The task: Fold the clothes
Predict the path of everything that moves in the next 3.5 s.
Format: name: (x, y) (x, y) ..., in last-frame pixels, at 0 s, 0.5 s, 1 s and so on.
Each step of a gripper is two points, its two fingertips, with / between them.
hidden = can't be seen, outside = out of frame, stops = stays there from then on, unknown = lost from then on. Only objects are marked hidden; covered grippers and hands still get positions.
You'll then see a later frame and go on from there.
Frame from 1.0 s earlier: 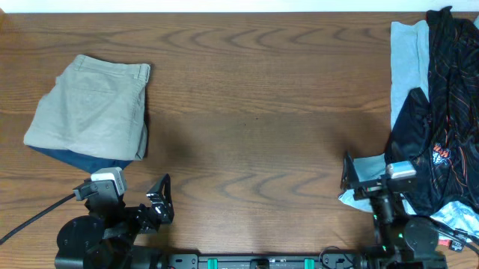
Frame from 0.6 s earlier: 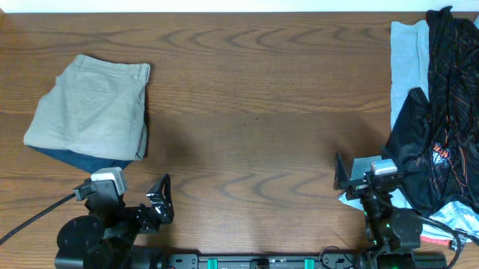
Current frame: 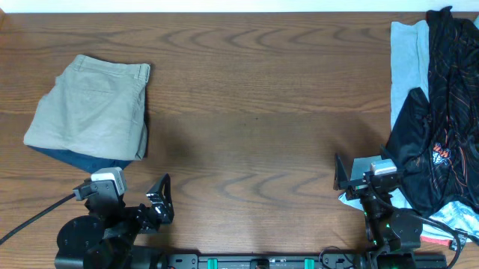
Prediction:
robot's left gripper: (128, 178)/(169, 176) (128, 179)/(169, 176) (122, 186)/(160, 177) (125, 157)/(162, 151) (126, 153)/(165, 150) stops

